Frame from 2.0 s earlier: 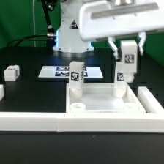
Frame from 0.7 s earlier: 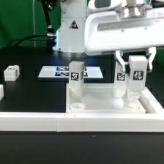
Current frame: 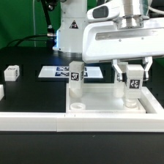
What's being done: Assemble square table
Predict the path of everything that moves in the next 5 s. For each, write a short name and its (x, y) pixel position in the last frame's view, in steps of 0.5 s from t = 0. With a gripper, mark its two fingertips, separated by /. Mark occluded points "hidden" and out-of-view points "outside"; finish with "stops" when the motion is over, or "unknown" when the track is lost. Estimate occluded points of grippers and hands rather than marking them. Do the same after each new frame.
white table leg: (134, 85) (136, 90) (137, 90) (138, 90) (138, 90) (138, 90) (138, 90) (138, 90) (139, 90) (141, 91) (142, 91)
white table leg: (76, 78) (76, 79) (79, 79) (80, 79) (80, 79) (80, 79) (80, 79) (81, 79) (83, 79) (86, 78) (86, 79)
white table leg: (121, 78) (119, 78) (123, 78) (125, 78) (125, 78) (125, 78) (125, 78) (125, 78) (126, 78) (130, 79) (130, 79)
white square tabletop: (103, 100) (104, 100) (108, 100) (109, 100) (109, 100) (109, 100) (109, 100) (110, 100) (111, 100) (113, 100) (113, 101)
gripper: (127, 82)/(141, 81) (129, 87)/(143, 86) (129, 87)/(151, 86) (125, 88)/(156, 85) (124, 81)/(156, 78) (124, 75)/(156, 72) (124, 77)/(157, 74) (124, 81)/(155, 79) (133, 80)/(147, 80) (136, 79)/(145, 83) (141, 80)/(144, 84)

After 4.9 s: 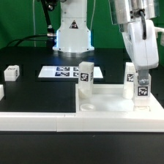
gripper: (142, 80)/(144, 84) (141, 81)/(160, 86) (135, 83)/outside (127, 86)/(160, 84) (135, 85)/(150, 85) (139, 84)/(150, 86) (145, 85)/(147, 89) (141, 85)/(160, 91) (134, 87)/(163, 89) (132, 88)/(160, 89) (138, 88)/(152, 90)

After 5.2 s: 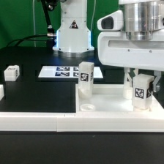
gripper: (139, 88)/(152, 90) (145, 87)/(150, 92) (137, 86)/(160, 94) (132, 88)/(163, 92) (133, 90)/(163, 89) (140, 89)/(155, 90) (141, 90)/(150, 94) (142, 90)/(149, 94) (133, 89)/(160, 95) (128, 90)/(161, 90) (135, 90)/(153, 91)

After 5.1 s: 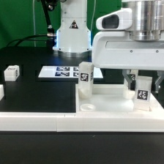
white table leg: (143, 95) (144, 95) (145, 95) (144, 95) (143, 95) (143, 95) (143, 95) (143, 95) (143, 95) (140, 95) (137, 95)
white table leg: (86, 79) (86, 79) (86, 79) (86, 79) (86, 79) (86, 79) (86, 79) (86, 79) (86, 79) (86, 75) (84, 78)
white square tabletop: (113, 101) (113, 101) (113, 101) (113, 101) (113, 101) (113, 101) (113, 101) (113, 101) (113, 101) (111, 98) (109, 100)
gripper: (136, 90)/(151, 91) (136, 89)/(145, 93) (140, 88)/(142, 93) (138, 86)/(160, 94) (130, 88)/(162, 92) (129, 90)/(160, 90) (137, 89)/(152, 91) (140, 88)/(149, 92) (142, 88)/(148, 92) (142, 88)/(139, 93) (142, 85)/(144, 95)

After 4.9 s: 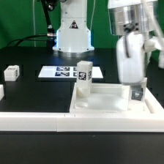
gripper: (141, 85)/(140, 96) (142, 85)/(144, 96) (126, 59)/(136, 62) (125, 61)/(135, 65) (78, 49)/(96, 46) (54, 56)/(80, 53) (10, 54)/(36, 51) (8, 60)/(33, 57) outside/(15, 64) outside/(13, 66) outside/(17, 66)

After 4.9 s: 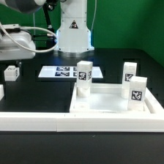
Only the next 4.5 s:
white table leg: (12, 73) (12, 73) (12, 73) (12, 73) (12, 73) (12, 57) (14, 43) (34, 26) (37, 32) (65, 33)
gripper: outside/(15, 66) outside/(17, 68) (4, 69)/(24, 71) (10, 70)/(18, 70) (9, 70)/(18, 70) (10, 47)/(20, 47) (7, 46)/(17, 46) (31, 26)/(43, 28) (33, 33)/(45, 35) (64, 33)/(78, 34)

